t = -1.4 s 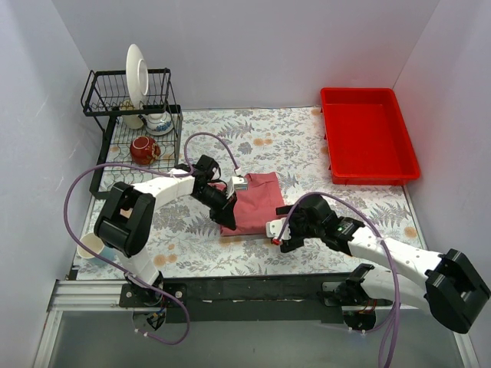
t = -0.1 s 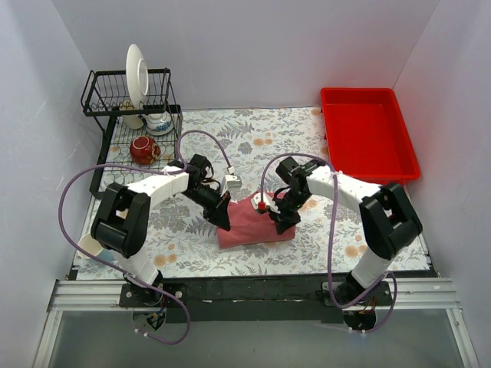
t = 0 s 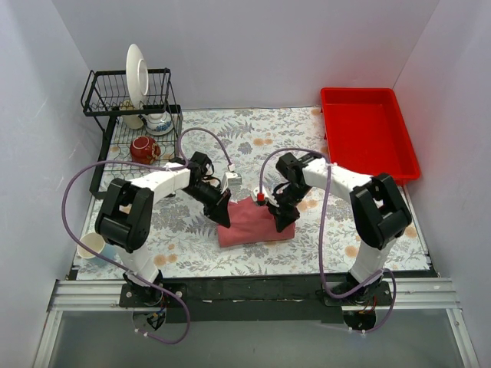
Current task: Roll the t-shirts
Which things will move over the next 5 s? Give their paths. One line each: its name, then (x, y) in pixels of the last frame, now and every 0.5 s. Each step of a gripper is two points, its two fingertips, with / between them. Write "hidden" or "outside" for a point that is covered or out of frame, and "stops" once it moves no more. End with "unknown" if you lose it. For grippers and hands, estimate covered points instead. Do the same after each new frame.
pink t-shirt: (255, 222) (256, 220) (257, 217) (257, 216) (256, 213) (250, 208) (248, 208) (248, 209) (252, 215) (257, 217) (259, 223)
robot's left gripper: (229, 225)/(230, 226) (221, 205)/(225, 211) (243, 222)/(243, 238) (236, 234)/(235, 239) (239, 227)/(239, 229) (238, 215)/(238, 216) (236, 215)/(236, 216) (232, 215)/(232, 217) (220, 210)/(224, 229) (232, 219)/(236, 235) (232, 229)/(233, 231)
robot's right gripper: (278, 229)/(278, 229) (273, 224)/(273, 223) (272, 224)/(272, 224) (272, 224)/(272, 224) (278, 209)/(278, 190) (274, 230)/(272, 205) (269, 221)/(266, 196) (262, 210)/(261, 202) (269, 214)/(268, 208) (271, 217)/(271, 211) (276, 227)/(275, 222)

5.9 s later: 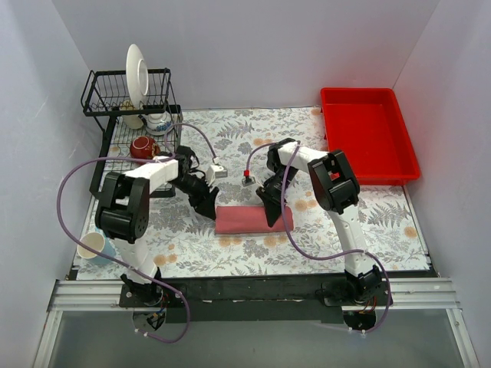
pink t-shirt: (254, 219) (254, 219) (255, 218) (257, 215) (257, 215) (258, 213) (260, 199) (276, 168) (321, 130) (358, 122) (365, 138)
robot's left gripper: (212, 211)/(216, 218) (237, 211)/(238, 213) (240, 218)/(241, 219) (241, 217)/(242, 219) (242, 218)/(243, 219) (244, 218)/(244, 219) (240, 199)/(241, 200) (228, 157)/(230, 159) (227, 166)/(229, 168) (228, 168)/(230, 169) (225, 174)/(227, 176)
robot's right gripper: (270, 226)/(269, 224) (269, 226)/(269, 225) (275, 220)/(275, 214) (273, 221)/(271, 195) (262, 228)/(258, 204) (260, 224)/(254, 206) (256, 201)/(255, 198) (272, 167)/(272, 163) (326, 119)/(328, 115) (367, 115)/(370, 111) (360, 138)/(361, 134)

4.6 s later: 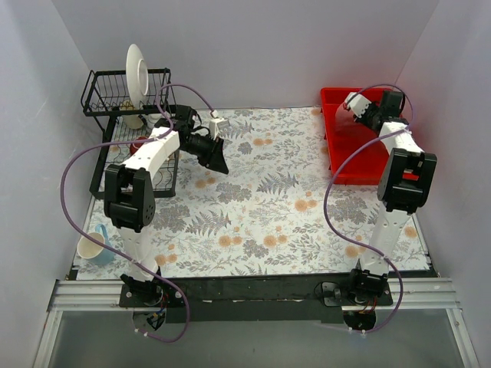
pink t-shirt: (366, 123) (365, 143) (368, 160) (371, 166) (374, 168) stops
robot's left gripper: (227, 170)/(229, 172) (224, 174)/(227, 176) (224, 176)/(226, 178) (224, 177)/(226, 179) (224, 176)/(227, 178) (226, 174)/(229, 176) (225, 176)/(227, 177) (223, 179)/(226, 181) (221, 183)/(224, 185) (219, 153)/(231, 163) unknown
robot's right gripper: (369, 120)/(372, 116) (360, 145)/(362, 140) (367, 158)/(368, 153) (371, 170)/(370, 165) (380, 175)/(378, 161) (383, 175)/(383, 154) (382, 134)/(382, 134) (361, 155)/(361, 155) (356, 167)/(356, 167) (344, 140)/(361, 122) unknown

